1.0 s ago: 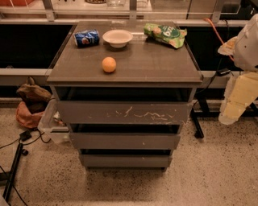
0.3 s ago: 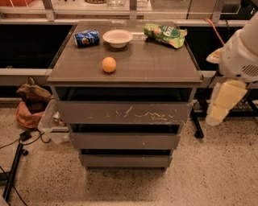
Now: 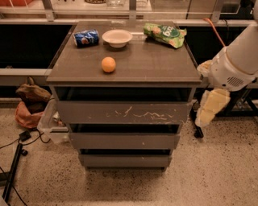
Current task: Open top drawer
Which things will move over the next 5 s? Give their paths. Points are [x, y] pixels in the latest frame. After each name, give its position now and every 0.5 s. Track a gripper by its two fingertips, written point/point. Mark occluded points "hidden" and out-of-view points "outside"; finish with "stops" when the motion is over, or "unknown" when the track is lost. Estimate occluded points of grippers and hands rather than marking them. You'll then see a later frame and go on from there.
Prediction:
robot gripper: [198, 68]/[200, 125] [183, 71]/[185, 123] [175, 76]/[176, 125] [169, 83]/[171, 129] [162, 90]/[165, 133] [157, 94]/[162, 135] [155, 97]/[161, 137] [156, 101]/[164, 142] [160, 107]/[170, 150] [159, 105]/[169, 147] [155, 98]/[165, 139]

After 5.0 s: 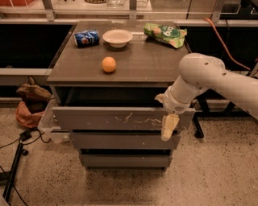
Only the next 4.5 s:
grey drawer with scratched front: [123, 111] [123, 112] [123, 112] [123, 114] [123, 116] [123, 117] [123, 118] [123, 121] [123, 123] [123, 129]
robot gripper: [155, 98]/[165, 139] [153, 101]/[162, 141] [152, 104]/[160, 143] [150, 108]/[160, 147] [150, 112]/[160, 152] [149, 113]/[159, 154] [149, 117]/[158, 159] [148, 122]/[157, 166] [147, 126]/[156, 173] [148, 135]/[157, 186]

